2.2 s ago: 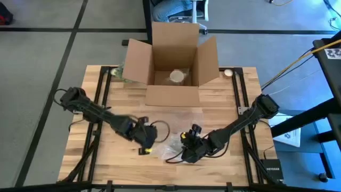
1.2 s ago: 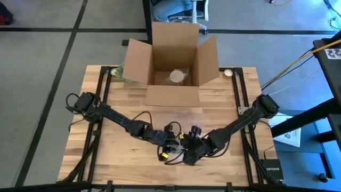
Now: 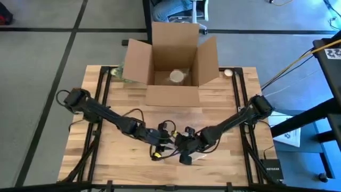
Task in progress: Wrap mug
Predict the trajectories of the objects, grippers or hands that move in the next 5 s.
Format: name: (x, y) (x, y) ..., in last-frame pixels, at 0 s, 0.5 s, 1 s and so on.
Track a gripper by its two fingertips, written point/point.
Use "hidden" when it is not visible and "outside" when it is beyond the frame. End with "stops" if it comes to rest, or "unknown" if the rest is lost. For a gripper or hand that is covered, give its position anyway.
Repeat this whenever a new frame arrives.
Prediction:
left gripper: (172, 149)/(174, 144) (170, 148)/(171, 145) (169, 148)/(169, 145) (169, 148)/(169, 145) (169, 148)/(169, 145) (168, 148)/(168, 145) (165, 148)/(166, 145) (164, 148)/(165, 145) (163, 148)/(163, 145) (160, 148)/(160, 145) (164, 150)/(165, 147)
right gripper: (172, 146)/(173, 140) (167, 146)/(167, 139) (162, 146)/(161, 139) (160, 145)/(159, 136) (159, 145)/(158, 137) (157, 148)/(156, 140) (158, 149)/(158, 141) (159, 148)/(159, 141) (162, 149)/(162, 143) (169, 152)/(170, 145) (173, 154)/(174, 148)

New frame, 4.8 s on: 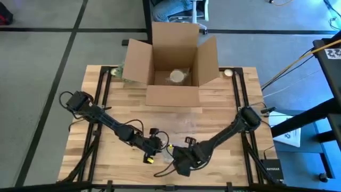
clear bubble wrap sheet: (178, 135) (178, 135) (178, 135) (178, 135) (179, 135) (180, 136) (178, 138) (176, 137) (174, 137) (173, 141) (173, 141)
left gripper: (163, 149)/(163, 147) (167, 152)/(168, 147) (150, 138)/(151, 129) (156, 132)/(157, 123) (162, 125)/(162, 118) (166, 125)/(166, 123) (168, 136)/(168, 134) (167, 147)/(167, 145) (168, 147)/(168, 145) (168, 147)/(168, 145) (166, 150)/(167, 145)
right gripper: (173, 156)/(174, 149) (175, 153)/(175, 146) (183, 158)/(185, 151) (184, 162)/(187, 155) (186, 165)/(189, 158) (183, 164)/(187, 157) (178, 162)/(181, 155) (174, 157)/(177, 150) (175, 148)/(176, 139) (167, 148)/(168, 142) (167, 147)/(167, 144)

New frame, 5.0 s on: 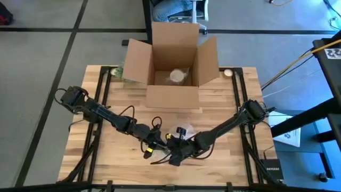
left gripper: (166, 150)/(167, 145) (149, 149)/(149, 144) (147, 151)/(147, 145) (157, 154)/(152, 143) (163, 152)/(164, 146) (140, 148)/(140, 144) (154, 149)/(155, 145) (165, 150)/(166, 145) (166, 149)/(165, 142) (167, 149)/(165, 140) (168, 147)/(165, 138)
right gripper: (167, 147)/(167, 144) (167, 147)/(167, 144) (167, 147)/(167, 144) (167, 147)/(167, 144) (167, 147)/(167, 144) (167, 147)/(167, 144) (167, 147)/(168, 143) (170, 148)/(171, 140) (180, 145)/(181, 136) (191, 142)/(192, 132) (197, 138)/(197, 127)

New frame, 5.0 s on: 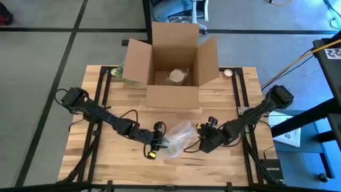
left gripper: (168, 147)/(165, 138) (168, 147)/(165, 138) (168, 147)/(165, 138) (168, 146)/(165, 137) (166, 144)/(162, 136) (152, 140)/(152, 132) (165, 147)/(166, 144) (170, 148)/(170, 144) (169, 146)/(170, 142) stops
right gripper: (197, 138)/(197, 127) (191, 138)/(192, 130) (184, 138)/(185, 134) (176, 144)/(177, 141) (169, 149)/(170, 147) (169, 148)/(170, 147) (169, 148)/(169, 147) (169, 148)/(169, 147) (173, 147)/(173, 143) (178, 150)/(180, 144) (180, 152)/(183, 145)

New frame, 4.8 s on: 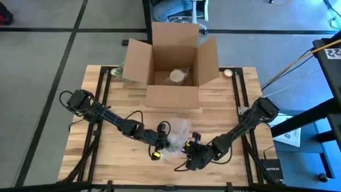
right gripper: (181, 152)/(184, 145) (179, 152)/(182, 145) (186, 151)/(187, 146) (189, 134)/(192, 124) (175, 146)/(175, 139) (171, 147)/(171, 141) (168, 147)/(168, 141) (166, 146)/(167, 142) stops

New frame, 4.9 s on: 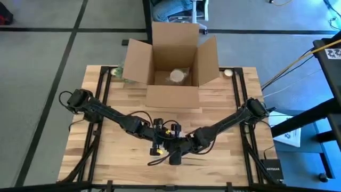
left gripper: (164, 144)/(164, 141) (163, 143)/(164, 140) (167, 144)/(167, 141) (169, 144)/(169, 141) (169, 144)/(170, 141) (169, 144)/(170, 141) (164, 143)/(164, 140) (165, 140)/(165, 136) (166, 140)/(167, 136) stops
right gripper: (163, 145)/(163, 141) (170, 149)/(171, 144) (174, 150)/(176, 145) (176, 149)/(177, 144) (174, 150)/(176, 146) (171, 149)/(172, 145) (169, 148)/(170, 144) (169, 147)/(170, 144) (168, 146)/(169, 143) stops

